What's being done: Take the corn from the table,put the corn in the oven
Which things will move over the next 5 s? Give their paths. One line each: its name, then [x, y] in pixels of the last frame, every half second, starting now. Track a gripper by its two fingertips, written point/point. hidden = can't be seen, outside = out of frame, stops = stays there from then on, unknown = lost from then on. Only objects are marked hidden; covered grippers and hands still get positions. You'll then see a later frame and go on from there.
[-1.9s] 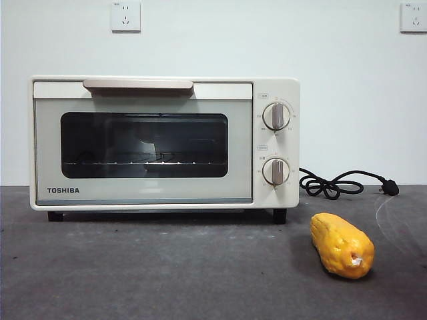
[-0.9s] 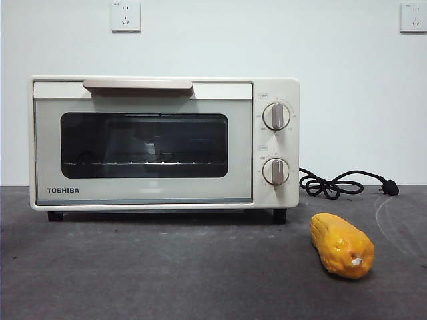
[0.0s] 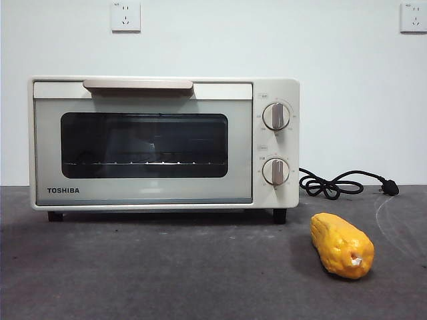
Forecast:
yellow toy corn: [342, 245] [342, 245] [342, 245] [342, 245] [342, 245] [339, 246] [331, 193] hidden hidden hidden hidden
oven door with glass window: [143, 143] [143, 143] [143, 143] [143, 143] [143, 143] [143, 143] [143, 143] [143, 143] [143, 143] [140, 142] [135, 161]
left gripper: outside outside outside outside outside outside outside [107, 47]/[109, 43] [126, 75]/[129, 73] [138, 84]/[142, 81] [115, 132]/[122, 128]
right gripper: outside outside outside outside [306, 146]/[378, 169] [302, 234]/[358, 231] [307, 195]/[341, 189] outside outside outside outside

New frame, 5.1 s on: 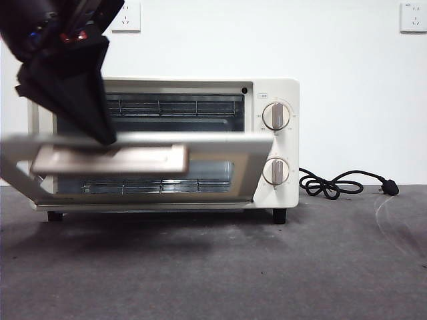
yellow toy corn: hidden hidden [247, 4] [148, 70] [183, 138] [201, 152] [205, 155] stops
oven door with glass window: [134, 167] [131, 221] stops
left gripper: [109, 145]/[115, 141] [117, 125]/[123, 121] outside outside outside outside outside outside outside [1, 75]/[2, 69] outside
right gripper: outside outside outside [147, 51]/[165, 86] [182, 126]/[197, 145] [196, 139]/[218, 158] [191, 124]/[236, 148] [179, 19]/[235, 59] outside outside outside

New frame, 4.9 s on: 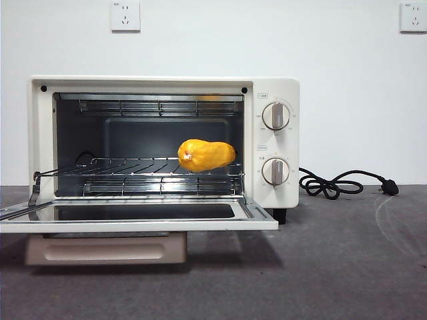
yellow toy corn: [206, 155] [206, 155] [207, 145] [208, 146] [207, 149] stops
oven door with glass window: [131, 221] [131, 220] [135, 167] [142, 143] stops
left gripper: outside outside [32, 170]/[35, 166] [38, 140]/[41, 136] [18, 60]/[20, 57] outside outside outside outside outside outside

